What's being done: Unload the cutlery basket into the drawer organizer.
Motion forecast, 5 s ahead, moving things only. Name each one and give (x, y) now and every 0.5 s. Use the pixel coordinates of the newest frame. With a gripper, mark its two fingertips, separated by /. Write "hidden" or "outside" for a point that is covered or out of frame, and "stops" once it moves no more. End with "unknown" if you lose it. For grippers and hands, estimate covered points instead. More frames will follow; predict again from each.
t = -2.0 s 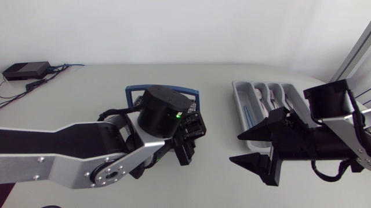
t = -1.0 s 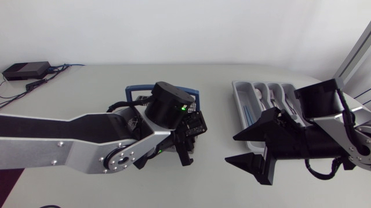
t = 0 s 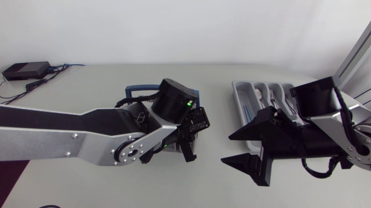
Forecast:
robot's left gripper: (192, 122)/(193, 128) (192, 113)/(194, 119) (186, 116)/(191, 130) (185, 120)/(191, 136) (185, 122)/(191, 135) (189, 124)/(192, 132) (190, 123)/(192, 127) (190, 123)/(191, 126) (193, 115)/(194, 118) (194, 110)/(195, 114) (195, 105)/(197, 109)
robot's right gripper: (220, 163)/(229, 139) (219, 164)/(228, 140) (218, 165)/(227, 141) (218, 165)/(227, 141) (218, 165)/(227, 141) (217, 165)/(226, 141) (216, 165)/(225, 141) (216, 165)/(226, 141) (215, 166)/(224, 142) (212, 168)/(221, 143) (210, 168)/(220, 143)

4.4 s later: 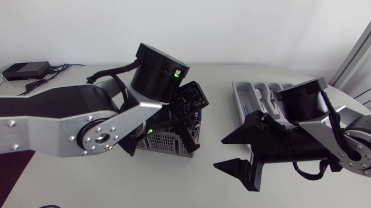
small metal spoon: hidden hidden hidden (199, 100) (205, 100) (208, 104) (208, 105) (209, 105) (207, 110) (226, 121) (256, 134)
robot's left gripper: (194, 111)/(195, 115) (194, 106)/(196, 110) (189, 105)/(191, 108) (195, 92)/(198, 95) (197, 85)/(200, 88) (201, 88)/(204, 90) (202, 89)/(205, 91) (203, 90)/(206, 92) (201, 88)/(210, 94) (176, 51)/(197, 60) (179, 81)/(197, 96)
robot's right gripper: (213, 168)/(222, 143) (211, 168)/(220, 143) (212, 155)/(224, 130) (208, 134)/(230, 107) (200, 116)/(223, 94) (198, 106)/(216, 91) (201, 102)/(209, 95) (205, 98)/(205, 98) (202, 104)/(202, 104) (214, 120)/(214, 120) (253, 133)/(253, 133)

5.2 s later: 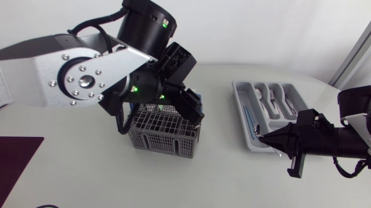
small metal spoon: (266, 140) (278, 139) (290, 139) (294, 141) (288, 144) stops
small metal spoon: (194, 134) hidden hidden hidden hidden hidden hidden hidden hidden hidden (192, 112)
robot's left gripper: (184, 92)/(200, 108) (186, 105)/(201, 122) (185, 108)/(199, 126) (186, 111)/(199, 129) (184, 117)/(196, 136) (189, 121)/(200, 140) (191, 123)/(201, 142) (196, 129)/(199, 134) (196, 128)/(198, 131) (196, 116)/(197, 119) (188, 96)/(190, 99)
robot's right gripper: (258, 140)/(258, 140) (275, 139)/(275, 139) (289, 140)/(289, 140) (287, 145)/(287, 138) (283, 139)/(286, 123) (269, 141)/(276, 122) (257, 146)/(265, 125) (254, 151)/(262, 129) (246, 152)/(255, 128) (237, 152)/(250, 127) (234, 145)/(250, 120)

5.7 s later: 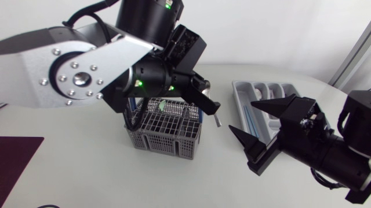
small metal spoon: (211, 103) (221, 103) (224, 101) (227, 99) (227, 99) (226, 103) (224, 113) (228, 123) (259, 133) (285, 141) (289, 140)
robot's left gripper: (203, 88)/(206, 90) (212, 90)/(215, 92) (217, 91)/(220, 93) (219, 91)/(222, 92) (219, 90)/(222, 92) (218, 92)/(221, 94) (217, 91)/(224, 95) (194, 60)/(215, 69) (159, 56)/(183, 70) (155, 88)/(175, 108) (153, 101)/(170, 124)
robot's right gripper: (228, 128)/(251, 104) (220, 116)/(244, 95) (215, 106)/(236, 89) (215, 104)/(230, 93) (218, 106)/(228, 99) (222, 106)/(223, 105) (219, 112)/(219, 112) (227, 123)/(227, 123) (266, 129)/(266, 129) (281, 140)/(281, 140) (289, 143)/(289, 142)

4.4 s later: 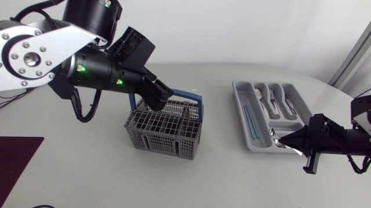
gray cutlery basket with blue handle: (165, 124) (165, 124) (165, 124) (165, 124) (165, 124) (165, 124) (166, 123) (171, 123) (174, 125) stops
green plastic spoon: hidden hidden (163, 112) (163, 112) (163, 112) (163, 112) (165, 111) (171, 111) hidden hidden (180, 114)
robot's left gripper: (156, 83)/(176, 102) (153, 100)/(170, 122) (149, 108)/(165, 132) (138, 123)/(152, 148) (124, 140)/(136, 159) (129, 146)/(132, 151) (131, 130)/(133, 132) (138, 109)/(140, 111) (149, 97)/(151, 98) (135, 95)/(137, 97) (145, 111)/(147, 113)
robot's right gripper: (277, 142)/(278, 142) (288, 143)/(288, 143) (290, 146)/(291, 137) (278, 139)/(282, 118) (234, 127)/(242, 109) (219, 114)/(221, 111) (201, 104)/(201, 104) (203, 120)/(203, 120) (202, 138)/(202, 138) (216, 129)/(216, 129) (207, 134)/(207, 134)

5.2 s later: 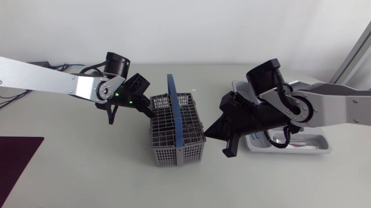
green plastic spoon: (180, 114) (184, 115) (184, 115) (184, 115) (184, 115) (184, 115) (184, 115) (185, 111) (186, 106) (193, 97) (209, 81)
robot's right gripper: (204, 136)/(204, 136) (201, 142)/(201, 142) (204, 128)/(207, 121) (190, 130)/(198, 113) (184, 121)/(193, 106) (181, 113)/(190, 100) (182, 109)/(186, 103) (184, 105)/(184, 105) (184, 97)/(184, 97) (193, 86)/(193, 86) (209, 69)/(209, 69)

